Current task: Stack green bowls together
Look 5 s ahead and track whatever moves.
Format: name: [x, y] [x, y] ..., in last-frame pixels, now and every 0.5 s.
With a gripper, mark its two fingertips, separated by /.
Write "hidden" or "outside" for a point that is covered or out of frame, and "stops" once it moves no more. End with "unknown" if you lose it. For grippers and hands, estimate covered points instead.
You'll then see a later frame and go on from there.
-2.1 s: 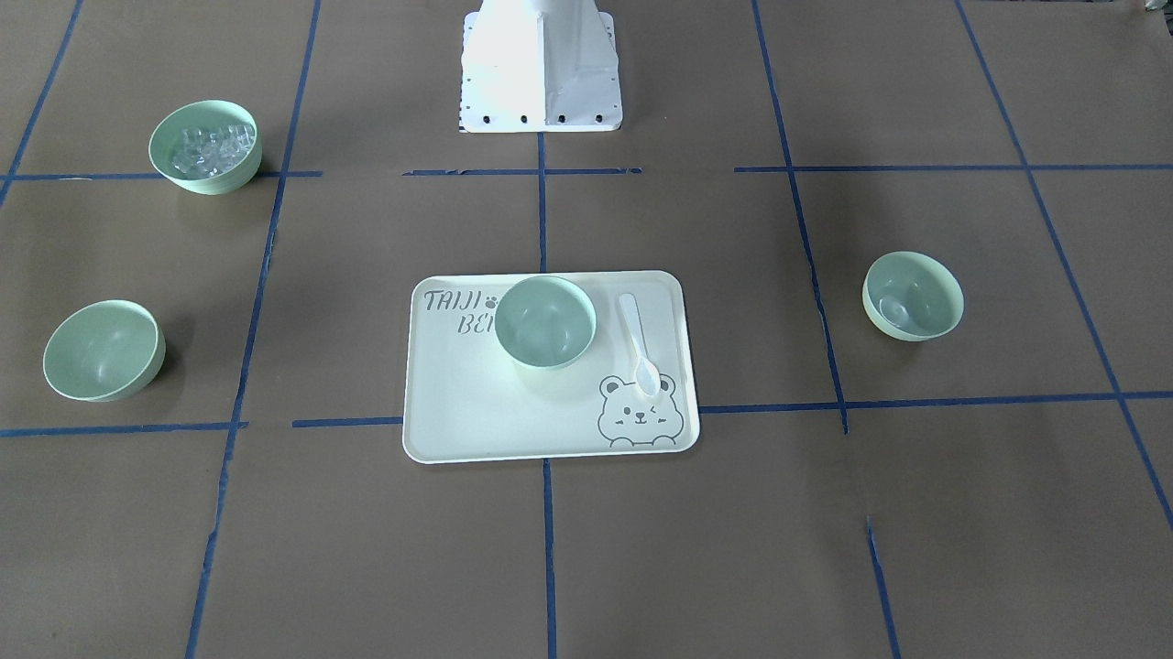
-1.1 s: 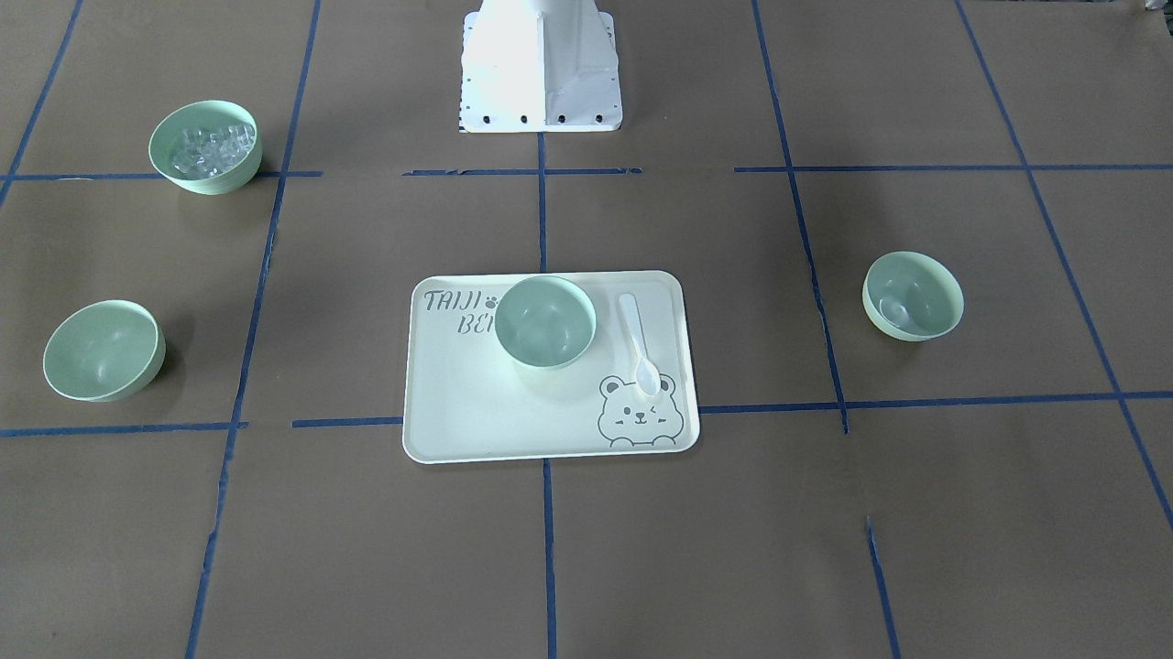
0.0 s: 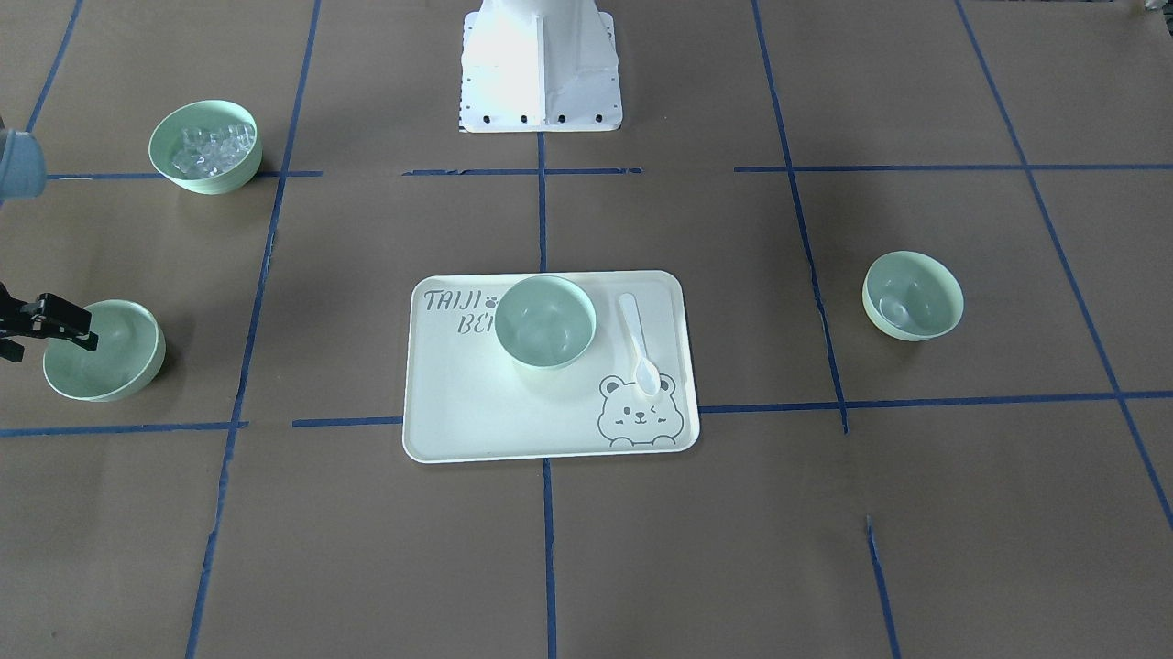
empty green bowl: [103, 351] [127, 341] [151, 331] [289, 307] [482, 283] [549, 287] [553, 297] [548, 311] stops
robot's left gripper: outside outside outside outside outside outside outside outside outside/[1161, 235] [1065, 284]/[1004, 269] [965, 292]/[911, 287]
robot's right gripper: [94, 347]/[26, 357] [99, 351]/[48, 359] [88, 353]/[84, 353] [251, 317]/[248, 318] [471, 279]/[468, 279] [511, 288]/[508, 288] [517, 300]/[514, 299] [514, 302]/[510, 302] [527, 307]/[481, 303] [431, 311]/[372, 303] [315, 312]/[257, 308]

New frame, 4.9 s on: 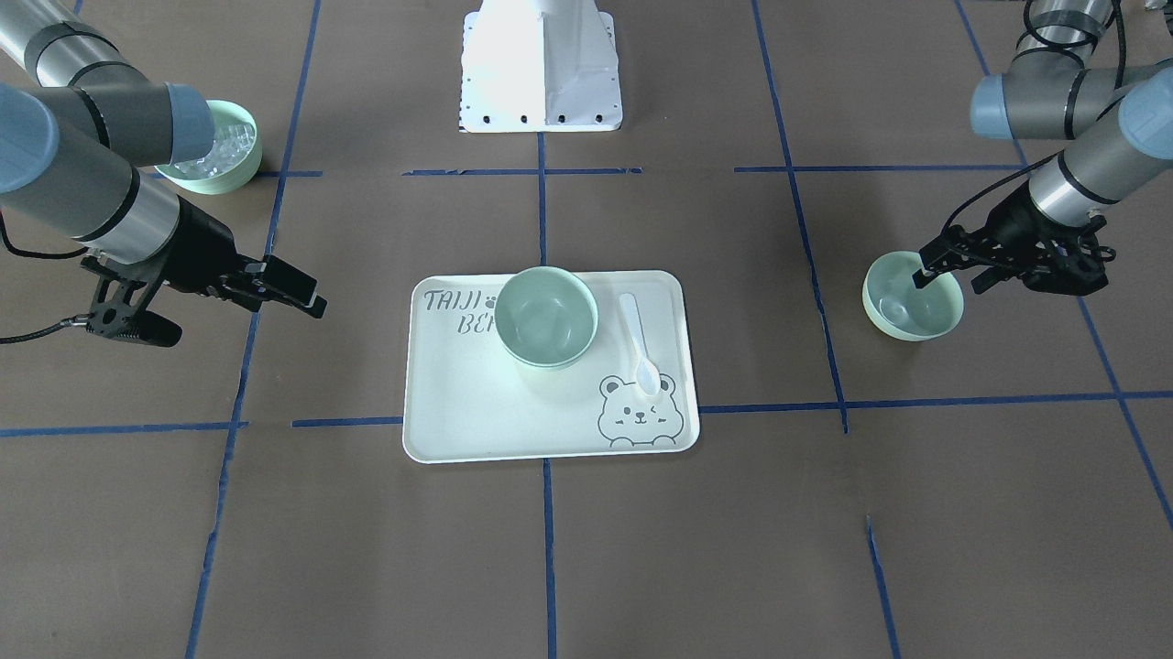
green bowl with one ice cube: [913, 297] [913, 297] [910, 297] [821, 303] [732, 308] [659, 308] [601, 301] [543, 295] [545, 302] [547, 309] [548, 313]
robot's left gripper: [970, 291]/[916, 285] [973, 297]/[917, 295] [965, 301]/[915, 300] [933, 301]/[920, 301] [826, 312]/[823, 312] [657, 302]/[654, 302] [597, 294]/[593, 294] [586, 293]/[582, 294] [590, 305]/[586, 306] [595, 310]/[582, 311] [651, 296]/[590, 298]
robot's right gripper: [322, 311]/[264, 307] [307, 314]/[249, 310] [307, 314]/[249, 310] [307, 315]/[249, 311] [284, 317]/[226, 313] [232, 325]/[173, 323] [227, 324]/[167, 322] [226, 323]/[167, 322] [226, 323]/[167, 322] [227, 323]/[168, 322] [211, 328]/[152, 326]

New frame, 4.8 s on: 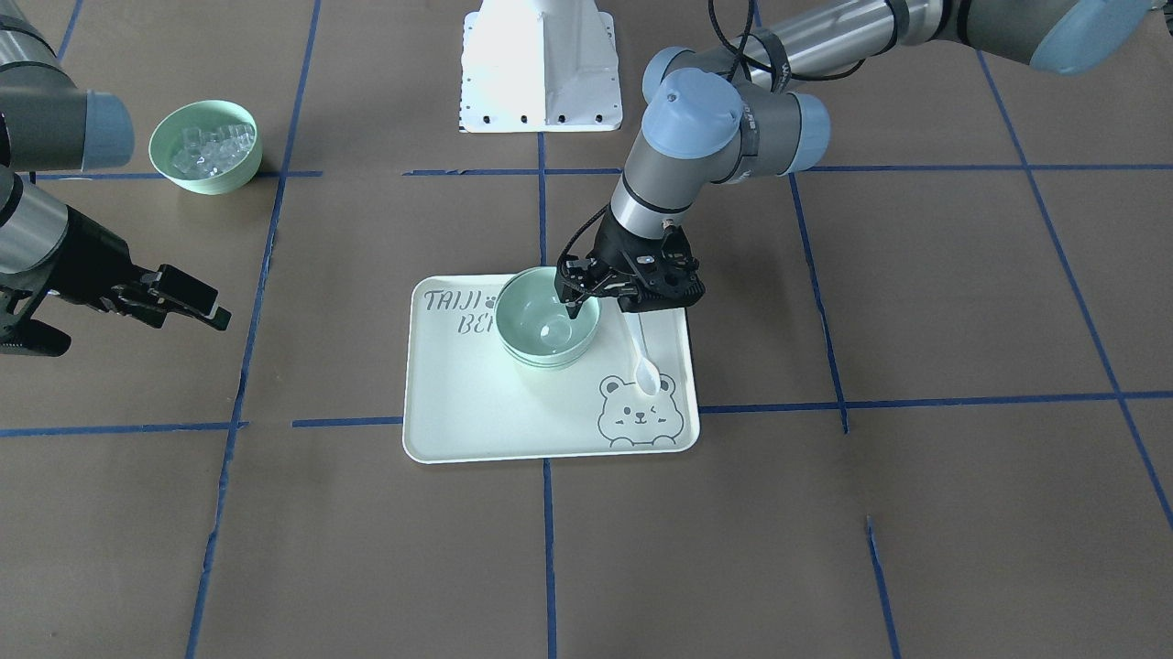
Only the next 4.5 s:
robot's left gripper: [614, 308]/[573, 312] [720, 284]/[656, 278] [948, 287]/[877, 270] outside/[1129, 259] outside outside outside outside outside outside
robot's right gripper: [226, 324]/[167, 322] [150, 340]/[88, 340] outside outside outside outside outside outside outside outside

